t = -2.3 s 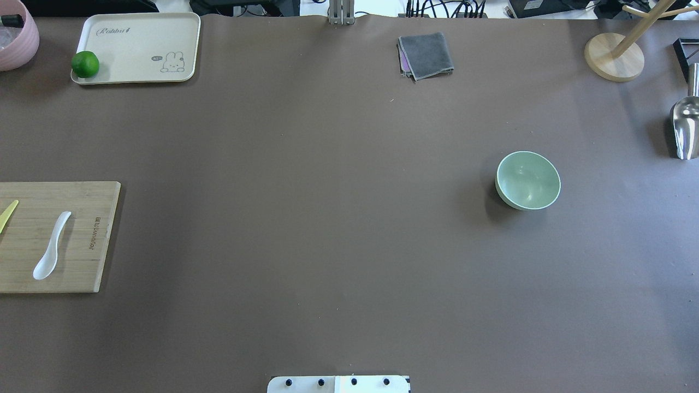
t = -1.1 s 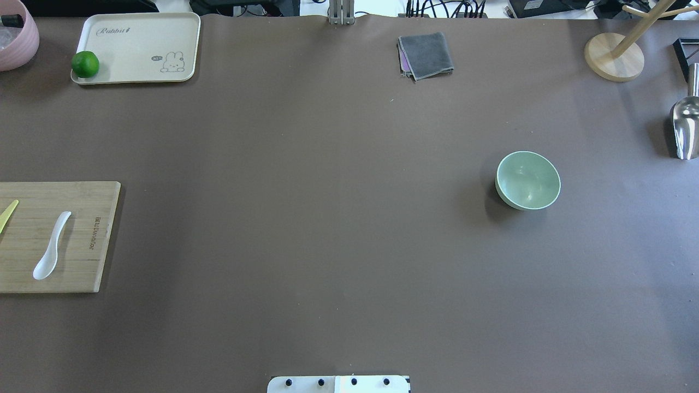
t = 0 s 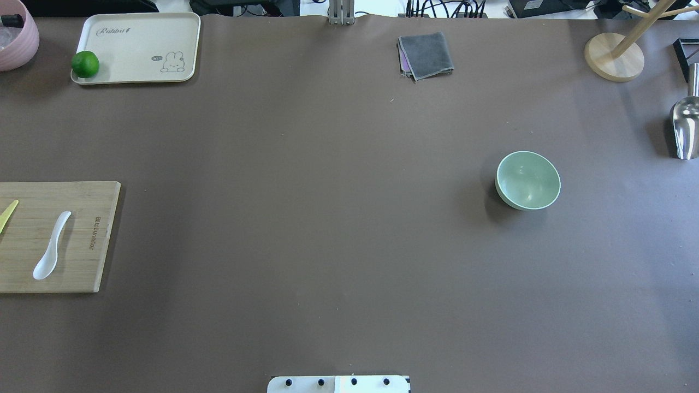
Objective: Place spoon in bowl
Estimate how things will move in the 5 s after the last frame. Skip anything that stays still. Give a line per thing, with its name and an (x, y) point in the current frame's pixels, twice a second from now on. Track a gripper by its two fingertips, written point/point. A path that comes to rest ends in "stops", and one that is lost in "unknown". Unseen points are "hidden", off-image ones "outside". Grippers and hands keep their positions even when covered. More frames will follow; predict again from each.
light green bowl: (528, 181) (528, 181) (528, 181) (528, 181) (528, 181) (528, 181) (528, 181) (513, 177) (469, 178) (404, 193) (366, 210)
robot's left gripper: outside outside outside outside outside outside outside outside outside/(34, 186) (10, 200)/(50, 200) (29, 215)/(64, 217)
robot's right gripper: outside outside outside (652, 168)/(693, 170) (589, 164)/(628, 166) (555, 175)/(590, 177) (543, 184)/(572, 185) (544, 185)/(549, 185) (491, 183)/(493, 183) (411, 209)/(413, 209) (379, 233)/(381, 233)

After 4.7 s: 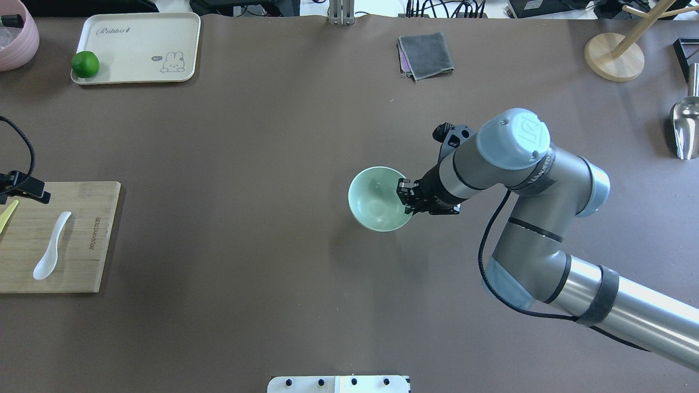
light green bowl: (381, 199) (359, 215) (345, 227) stops
white ceramic spoon: (51, 248) (51, 248) (51, 248) (52, 248) (55, 249) (73, 241) (160, 201) (273, 206) (320, 215) (340, 219) (341, 219)
robot's left gripper: (17, 205)/(55, 206) (32, 218)/(67, 221) (41, 226)/(73, 230) (47, 231)/(74, 234) (63, 235)/(74, 236) (82, 228)/(85, 228) (172, 184)/(176, 184) (278, 190)/(282, 190) (325, 200)/(330, 200) (309, 196)/(342, 192) (208, 155)/(251, 162)
robot's right gripper: (393, 219)/(395, 220) (376, 234)/(378, 235) (363, 230)/(385, 237) (358, 220)/(398, 232) (362, 214)/(401, 227) (380, 199)/(419, 214) (466, 177)/(505, 187) (560, 178)/(600, 179) (612, 188)/(653, 185) (629, 189)/(670, 187) (658, 185)/(698, 181)

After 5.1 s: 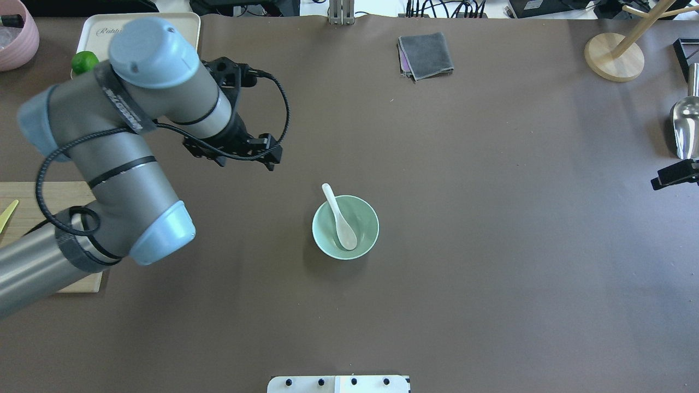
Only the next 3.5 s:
robot's left gripper: (180, 146)/(224, 157) (28, 132)/(68, 152) outside outside outside outside outside outside
robot's right gripper: (663, 184)/outside (689, 181)/outside (698, 181)/outside outside outside stops

